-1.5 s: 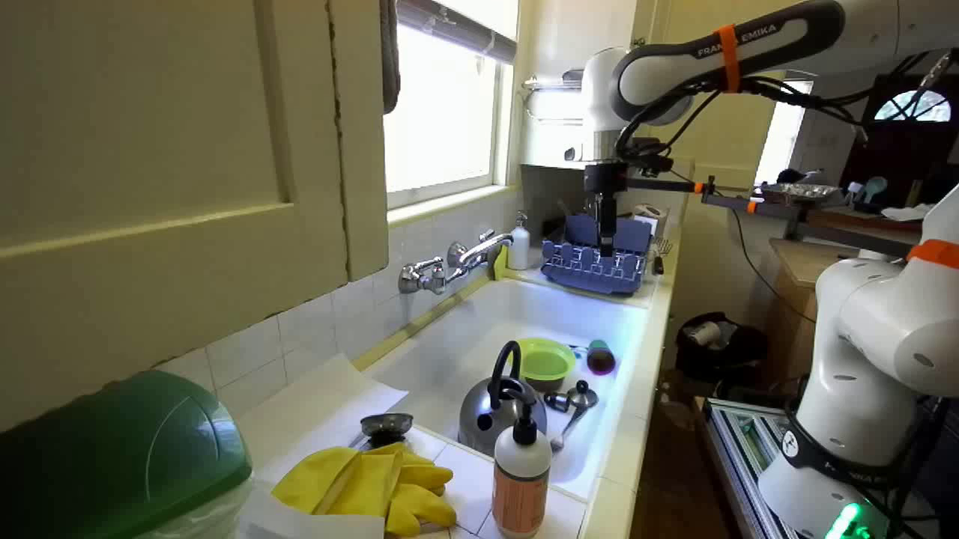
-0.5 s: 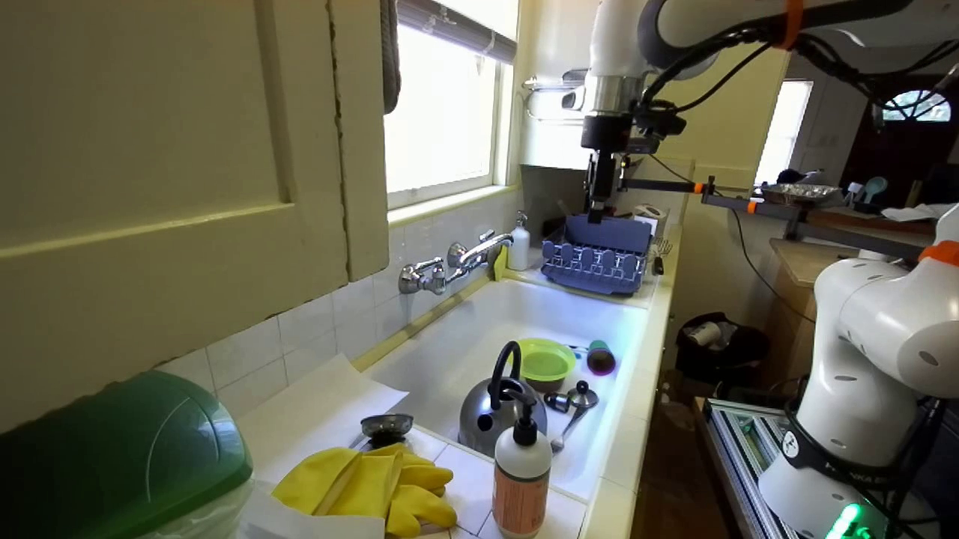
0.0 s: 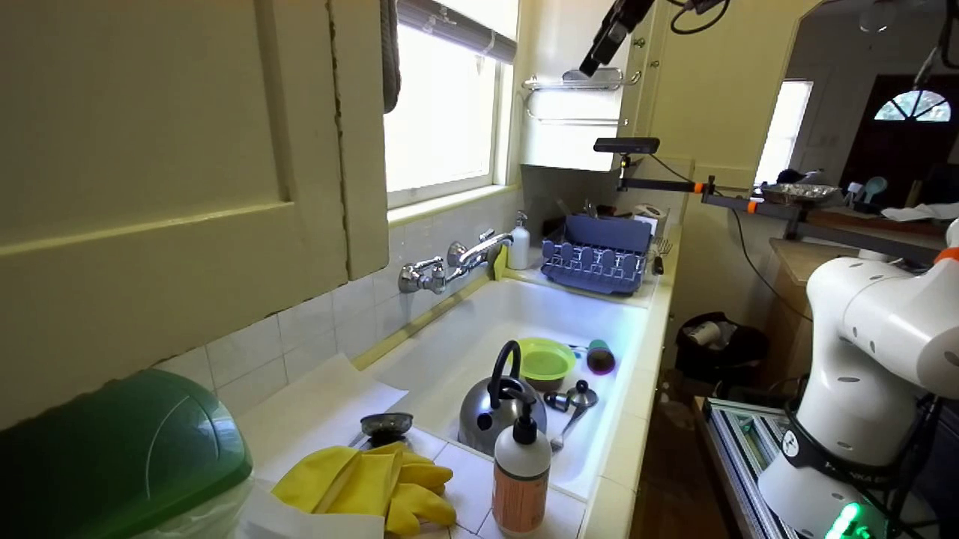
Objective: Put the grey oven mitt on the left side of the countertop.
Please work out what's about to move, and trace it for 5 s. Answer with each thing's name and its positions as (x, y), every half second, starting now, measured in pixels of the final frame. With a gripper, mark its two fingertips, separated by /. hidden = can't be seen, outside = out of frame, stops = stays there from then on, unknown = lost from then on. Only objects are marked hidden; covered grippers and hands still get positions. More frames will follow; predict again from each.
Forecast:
grey quilted oven mitt: (387, 37) (387, 37) (387, 37) (387, 37) (387, 37) (387, 37) (387, 37) (391, 33) (401, 25) (412, 17) hidden
gripper: (583, 77)/(596, 68) (581, 55)/(596, 39) (581, 54)/(596, 38) (590, 2)/outside outside outside outside outside outside outside outside

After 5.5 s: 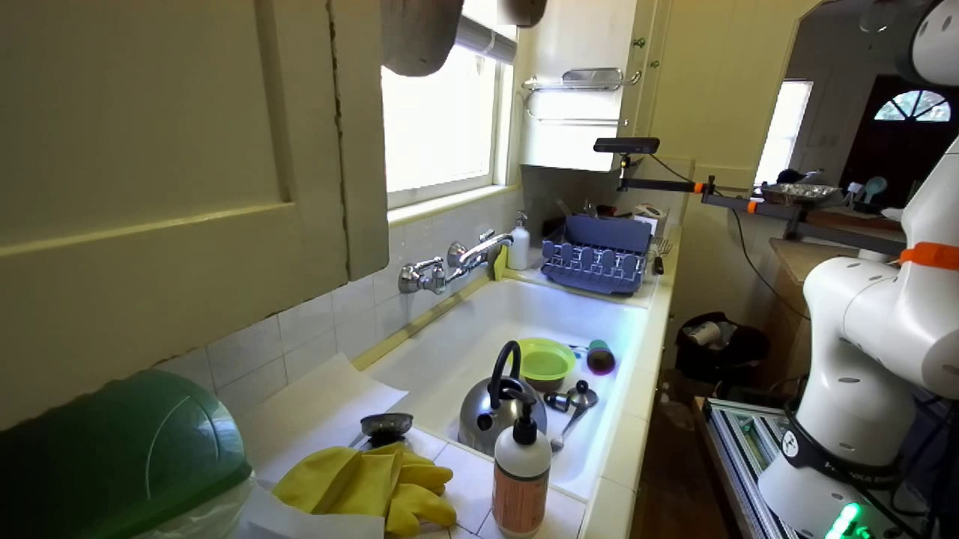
grey quilted oven mitt: (432, 15) (482, 46) (509, 77) (522, 89) (525, 94) (550, 111) (580, 146) (577, 186) (586, 192) (537, 301) (489, 389)
gripper: outside outside outside outside outside outside (625, 51)/(627, 47) (614, 84)/(616, 80) (620, 87)/(622, 84) (569, 192)/(569, 191) (515, 303)/(511, 304)

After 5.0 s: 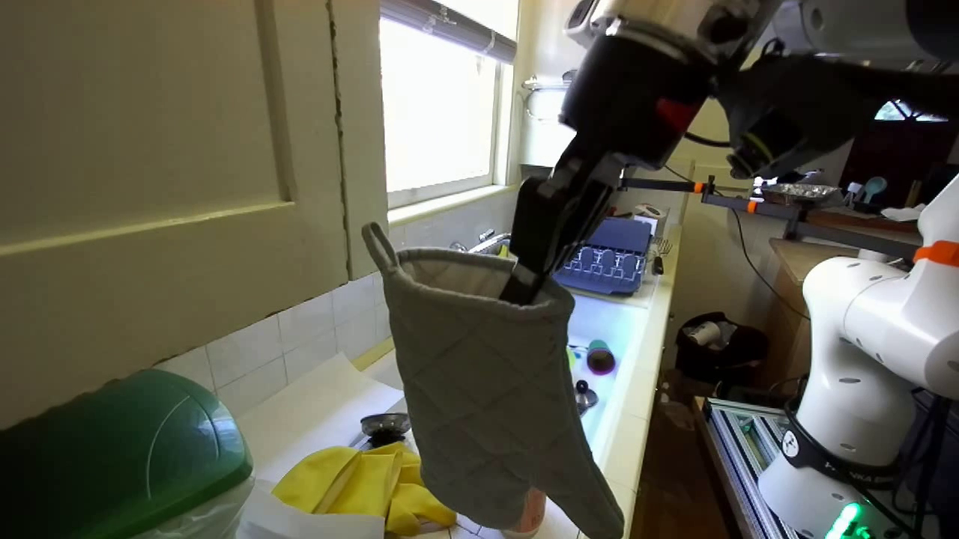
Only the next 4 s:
grey quilted oven mitt: (489, 389) (485, 430) (478, 461) (417, 495) (356, 521) (418, 530) (435, 532) stops
gripper: (515, 303)/(511, 304) (512, 340)/(508, 343) (506, 377)/(503, 381) (467, 445)/(462, 449) (469, 518)/outside (453, 516)/outside (424, 442)/(297, 476) (519, 253)/(461, 264) (591, 151)/(597, 148)

